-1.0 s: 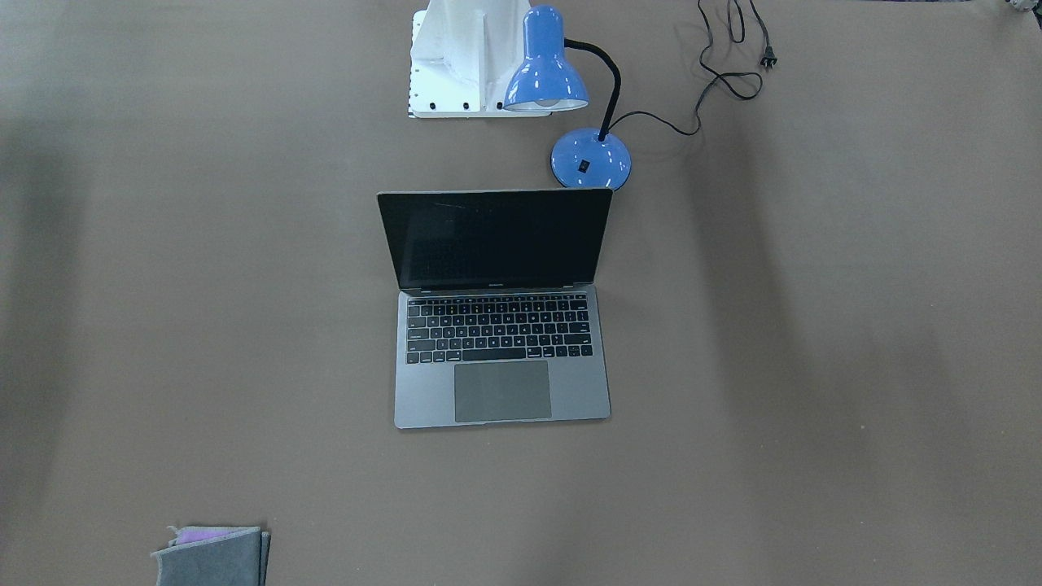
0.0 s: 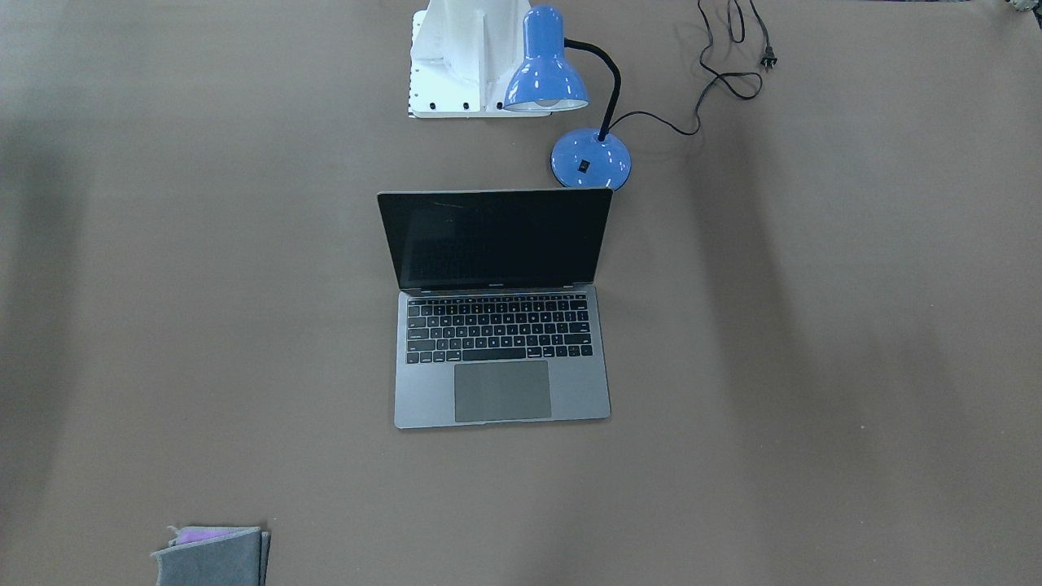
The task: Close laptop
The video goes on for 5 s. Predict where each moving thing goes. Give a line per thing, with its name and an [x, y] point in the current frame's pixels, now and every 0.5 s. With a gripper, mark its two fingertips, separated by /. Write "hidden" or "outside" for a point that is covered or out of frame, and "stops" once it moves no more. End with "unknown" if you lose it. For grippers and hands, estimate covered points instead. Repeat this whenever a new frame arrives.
silver laptop: [498, 309] [498, 309] [498, 309] [498, 309] [498, 309] [498, 309] [498, 309] [498, 309] [499, 317] [499, 333] [500, 345]
robot's left gripper: outside outside outside outside/[1022, 157] [894, 161]/[845, 155] [710, 146]/[679, 144] [623, 148]/[623, 148] [604, 162]/[604, 162] [593, 178]/[593, 178] [590, 201]/[590, 201] [584, 256]/[584, 256]
robot's right gripper: outside outside outside outside [117, 204]/[59, 219] [272, 180]/[243, 187] [349, 173]/[349, 173] [384, 178]/[384, 178] [387, 203]/[387, 203] [383, 233]/[383, 233] [401, 290]/[401, 290]

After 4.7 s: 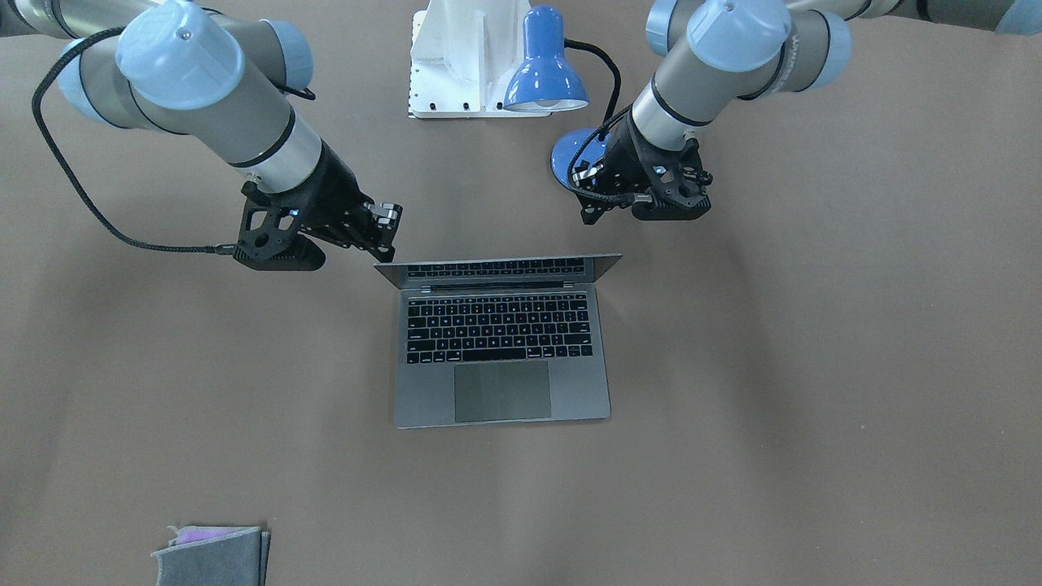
robot's left gripper: [589, 222]/[589, 222] [586, 287]/[586, 287] [583, 366]/[583, 366] [587, 397]/[587, 397] [596, 389]/[583, 390] [768, 332]/[706, 327] [1007, 278]/[935, 262] outside/[1034, 221] outside stops
robot's right gripper: [390, 257]/[390, 257] [406, 319]/[406, 319] [411, 376]/[411, 376] [409, 398]/[409, 398] [405, 393]/[405, 393] [274, 371]/[243, 368] [69, 312]/[12, 320] outside outside outside outside

